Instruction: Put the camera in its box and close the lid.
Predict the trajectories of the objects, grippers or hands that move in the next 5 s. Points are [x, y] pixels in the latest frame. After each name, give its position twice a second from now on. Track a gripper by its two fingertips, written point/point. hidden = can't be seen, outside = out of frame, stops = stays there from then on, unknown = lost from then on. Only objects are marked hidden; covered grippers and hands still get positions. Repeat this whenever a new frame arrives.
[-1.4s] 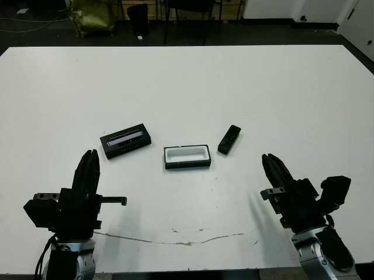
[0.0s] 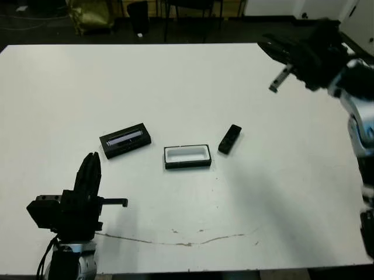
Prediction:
small black camera: [230, 139] [230, 139] [230, 139] [230, 139] [230, 140] [231, 140] [233, 141] [234, 143] [236, 148] [237, 151] [238, 155]
left gripper: [91, 153]/[96, 152] [92, 154]/[97, 153] [93, 154]/[98, 153] [93, 155]/[99, 153] [94, 155]/[100, 154] [95, 155]/[101, 154] [98, 155]/[103, 155] stops
right gripper: [258, 43]/[263, 35] [246, 64]/[250, 58] [235, 85]/[237, 81] [223, 107]/[224, 103] [225, 114]/[226, 110] [227, 120]/[228, 116] [232, 126]/[233, 121] [237, 130]/[238, 125] [240, 136]/[241, 132] [243, 143]/[244, 138] [247, 149]/[247, 145]

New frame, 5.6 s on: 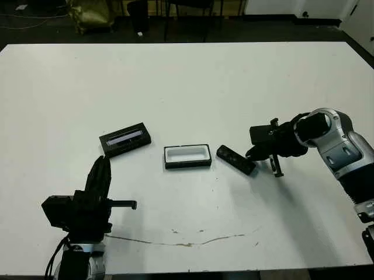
right gripper: [246, 159]/[245, 155] [255, 153]/[255, 148] [251, 154]/[256, 144] [246, 154]/[257, 141] [240, 161]/[260, 139] [230, 174]/[262, 140] [230, 175]/[260, 144] [228, 176]/[256, 145] [224, 179]/[250, 147] [230, 174]/[247, 158] [233, 171]/[245, 162]

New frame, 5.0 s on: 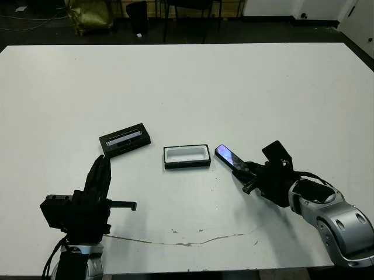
small black camera: [233, 161] [233, 162] [233, 95] [202, 94] [189, 117] [188, 130] [187, 143] [187, 147] [189, 150] [190, 152] [186, 153]
left gripper: [102, 155]/[108, 155] [103, 156]/[109, 156] [106, 156]/[111, 156] [105, 157]/[111, 157] [105, 158]/[111, 157] [107, 158]/[113, 158] [108, 159]/[114, 159] [109, 160]/[115, 159] stops
right gripper: [233, 171]/[245, 162] [233, 171]/[245, 162] [235, 108]/[247, 94] [210, 105]/[214, 88] [200, 124]/[200, 108] [199, 136]/[198, 120] [198, 148]/[196, 131] [199, 152]/[196, 136] [201, 155]/[198, 140] [202, 158]/[199, 143] [198, 158]/[195, 144]

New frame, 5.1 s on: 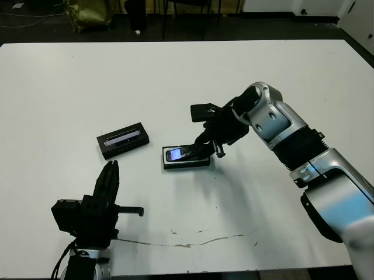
left gripper: [110, 162]/[116, 160] [110, 163]/[116, 162] [110, 164]/[116, 163] [110, 164]/[116, 163] [110, 164]/[116, 163] [111, 164]/[116, 163] [88, 143]/[94, 144] [86, 120]/[93, 132] [97, 95]/[107, 124] [105, 86]/[116, 125] [110, 100]/[118, 136]
right gripper: [197, 158]/[194, 144] [195, 158]/[192, 143] [191, 170]/[183, 145] [194, 186]/[179, 144] [197, 165]/[188, 125] [191, 125]/[195, 79] [218, 132]/[231, 111] [234, 141]/[247, 131] [243, 149]/[250, 144] [249, 155]/[253, 152] [251, 156]/[255, 153]

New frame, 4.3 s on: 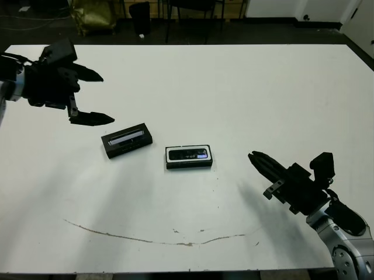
black box lid: [127, 141] [127, 141] [127, 141] [127, 141] [127, 141] [127, 141] [127, 141] [127, 141] [127, 141] [128, 141] [134, 129]
left gripper: [103, 80]/[115, 120] [108, 95]/[117, 132] [113, 109]/[120, 143] [117, 119]/[123, 149] [116, 121]/[124, 150] [117, 124]/[127, 153] [119, 130]/[129, 158] [118, 130]/[130, 158] [116, 132]/[127, 156] [115, 136]/[124, 156] [120, 126]/[130, 144]
right gripper: [248, 155]/[252, 152] [250, 156]/[254, 153] [252, 157]/[257, 154] [253, 160]/[257, 157] [255, 162]/[259, 159] [257, 165]/[261, 162] [260, 166]/[264, 163] [262, 165]/[267, 163] [263, 166]/[267, 163] stops

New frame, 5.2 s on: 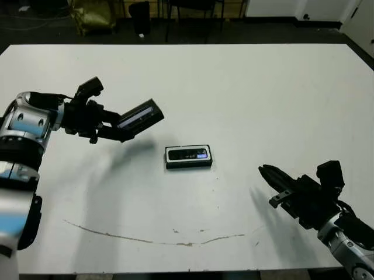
black box lid: [138, 121] [158, 127] [178, 133] [198, 139] [196, 142] [194, 145] [191, 148] [191, 149] [190, 150] [188, 149] [183, 149]
left gripper: [124, 118]/[134, 137] [143, 122]/[151, 141] [162, 125]/[167, 144] [182, 129]/[183, 148] [180, 132]/[182, 152] [178, 136]/[181, 155] [177, 139]/[180, 158] [176, 140]/[178, 159] [176, 141]/[177, 159] [174, 141]/[176, 159] [169, 141]/[172, 161]

